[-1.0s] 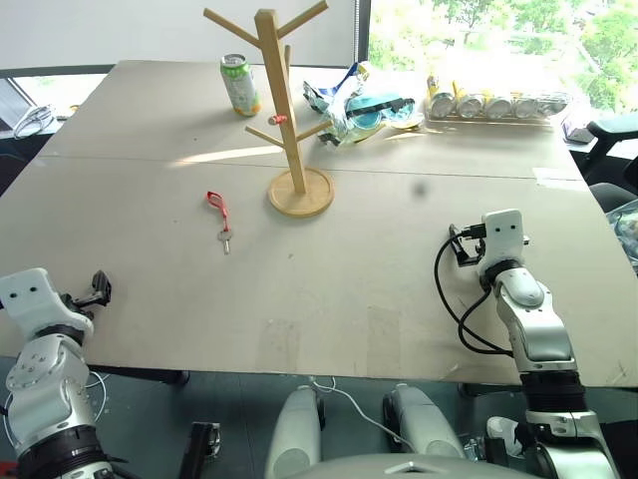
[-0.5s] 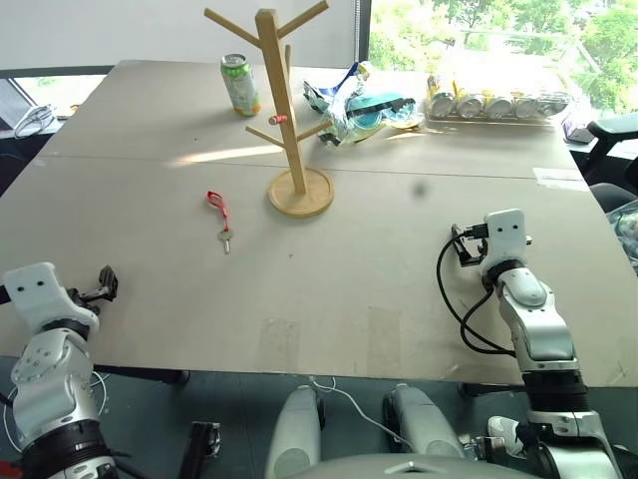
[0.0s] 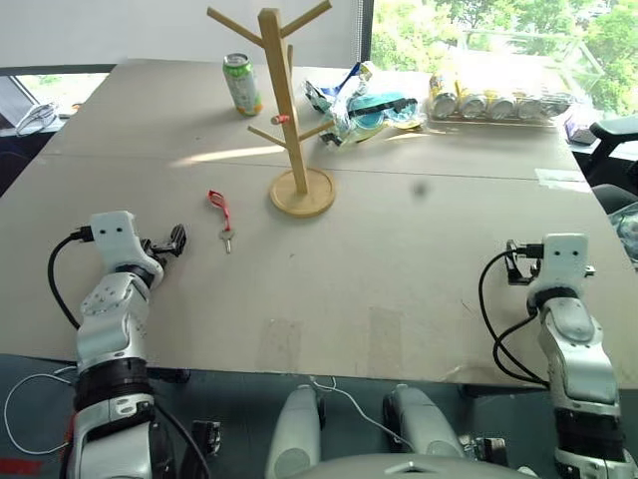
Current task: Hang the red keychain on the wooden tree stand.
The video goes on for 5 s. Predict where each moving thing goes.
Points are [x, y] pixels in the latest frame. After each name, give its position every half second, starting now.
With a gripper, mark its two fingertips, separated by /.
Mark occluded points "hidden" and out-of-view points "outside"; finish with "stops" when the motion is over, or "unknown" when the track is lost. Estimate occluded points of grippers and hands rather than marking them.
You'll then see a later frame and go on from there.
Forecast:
red keychain with key: [221, 222] [221, 222] [221, 222] hidden hidden hidden hidden [236, 188] [263, 147] stops
left gripper: [117, 230]/[180, 227] [153, 223]/[213, 221] [187, 207]/[243, 203] [202, 210]/[258, 206] [205, 210]/[252, 206] [216, 212]/[236, 209] [219, 211]/[226, 210] [229, 192]/[236, 193] [253, 154]/[260, 157] [259, 146]/[266, 149] [254, 148]/[261, 151]
right gripper: [510, 242]/[574, 246] [485, 223]/[542, 220] [416, 210]/[443, 177] [395, 211]/[413, 168] [394, 211]/[411, 167] [393, 206]/[410, 162] [391, 210]/[409, 166] [387, 228]/[405, 183] [378, 214]/[401, 167] [378, 206]/[403, 160] [371, 186]/[397, 138]

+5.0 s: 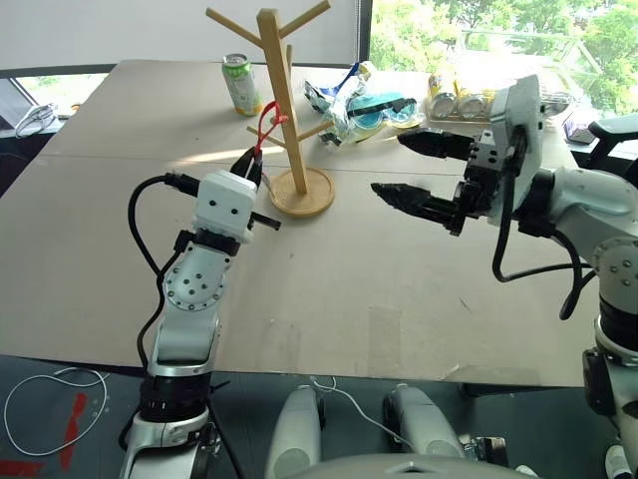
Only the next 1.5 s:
red keychain with key: [265, 146] [264, 156] [272, 160] [279, 160]
left gripper: [254, 148]/[261, 151] [248, 156]/[259, 161] [232, 165]/[266, 181] [219, 178]/[265, 202]
right gripper: [371, 186]/[397, 138] [364, 176]/[392, 125] [368, 177]/[395, 126] [375, 183]/[400, 133]

